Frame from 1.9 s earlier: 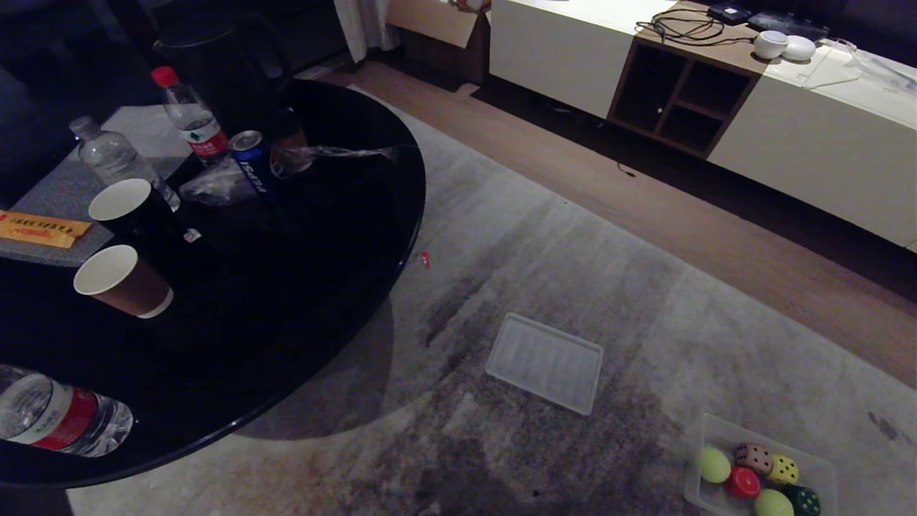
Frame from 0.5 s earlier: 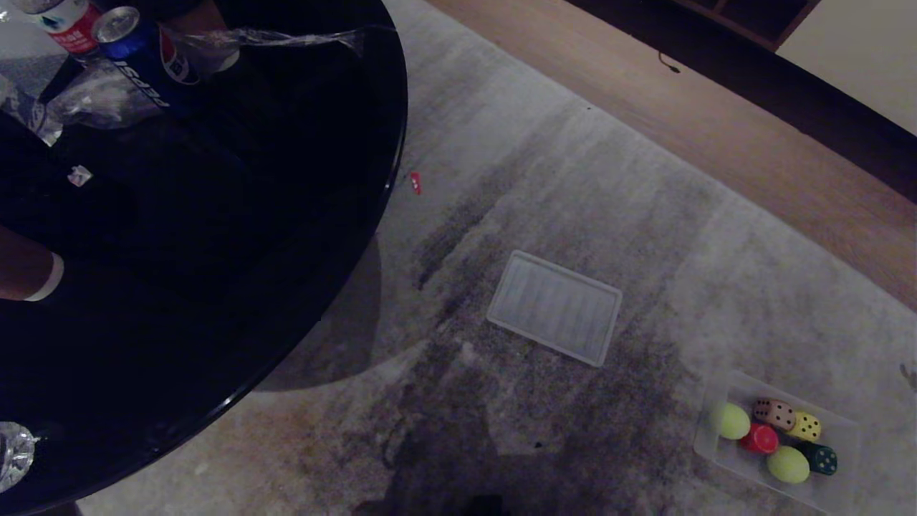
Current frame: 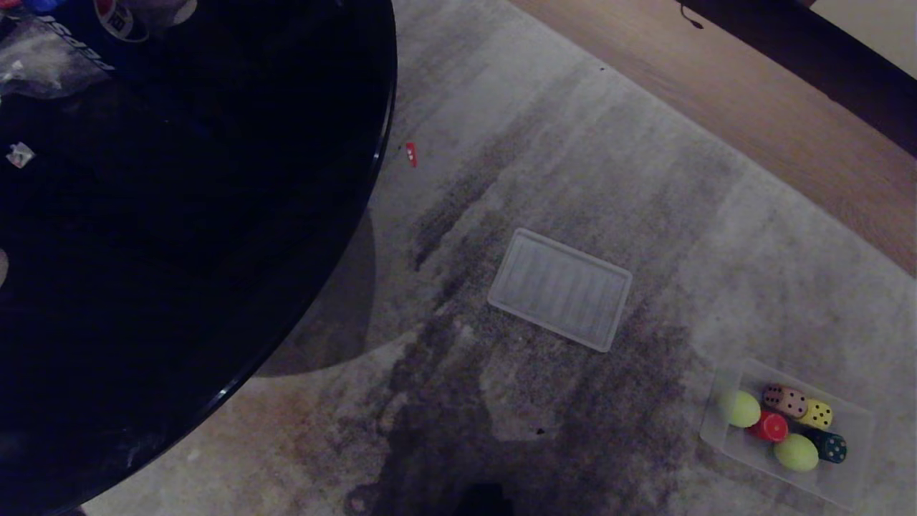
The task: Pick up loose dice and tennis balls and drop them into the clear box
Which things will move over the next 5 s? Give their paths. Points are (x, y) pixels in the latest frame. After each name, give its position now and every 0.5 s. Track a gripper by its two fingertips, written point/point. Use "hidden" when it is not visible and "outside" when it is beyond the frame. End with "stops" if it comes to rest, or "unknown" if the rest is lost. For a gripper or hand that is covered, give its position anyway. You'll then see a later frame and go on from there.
translucent plastic lid: (560, 288) (567, 269) (577, 249) (585, 235) (586, 233) (586, 232) (586, 232) (586, 232) (586, 232) (586, 232) (594, 238)
robot's right gripper: outside outside outside outside outside (913, 422)/(914, 422) (762, 320)/(764, 321) (668, 302)/(690, 308) (647, 293)/(691, 306) (639, 287)/(676, 301) (655, 296)/(656, 297)

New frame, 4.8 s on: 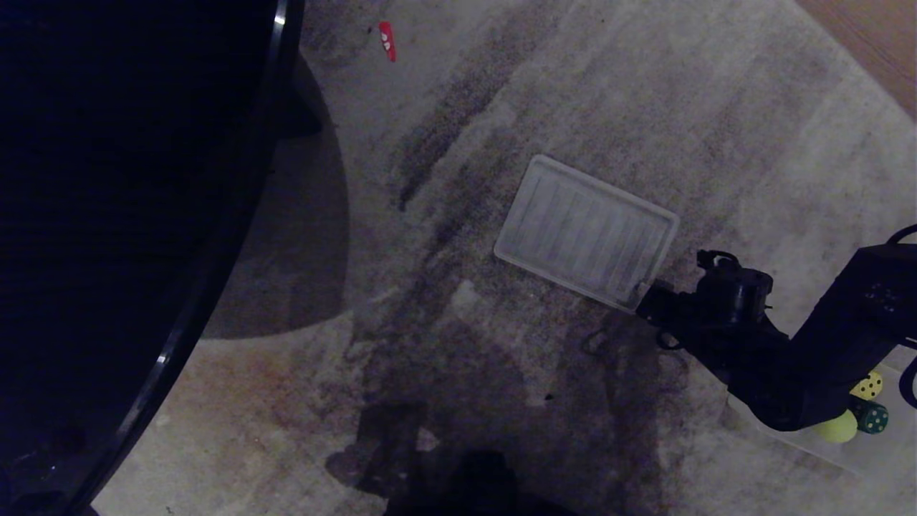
translucent plastic lid: (586, 232) (607, 246) (640, 266) (711, 331) (765, 427) (763, 451) stops
robot's right gripper: (647, 292)/(663, 298) (663, 300)/(664, 300) (722, 314)/(724, 314) (844, 382)/(846, 382) outside outside stops

